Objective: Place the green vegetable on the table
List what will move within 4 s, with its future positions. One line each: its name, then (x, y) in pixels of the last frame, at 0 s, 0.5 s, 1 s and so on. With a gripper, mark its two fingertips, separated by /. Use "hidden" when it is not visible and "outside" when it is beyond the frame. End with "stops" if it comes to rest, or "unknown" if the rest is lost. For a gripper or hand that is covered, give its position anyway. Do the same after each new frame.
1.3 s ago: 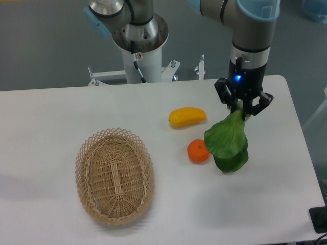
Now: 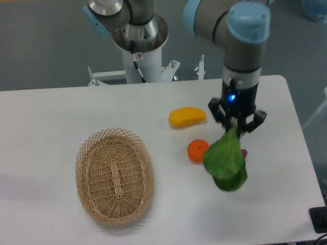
green leafy bok choy: (226, 160) (207, 189) (193, 205) (187, 205) (191, 203) stops
gripper: (239, 135)/(227, 132) (219, 177)/(208, 173) (209, 188)/(200, 182) (203, 185)/(195, 180) (212, 189)/(189, 174) (226, 195)/(200, 180) (248, 180)/(217, 167) (263, 151)/(232, 135) (273, 132)/(243, 115)

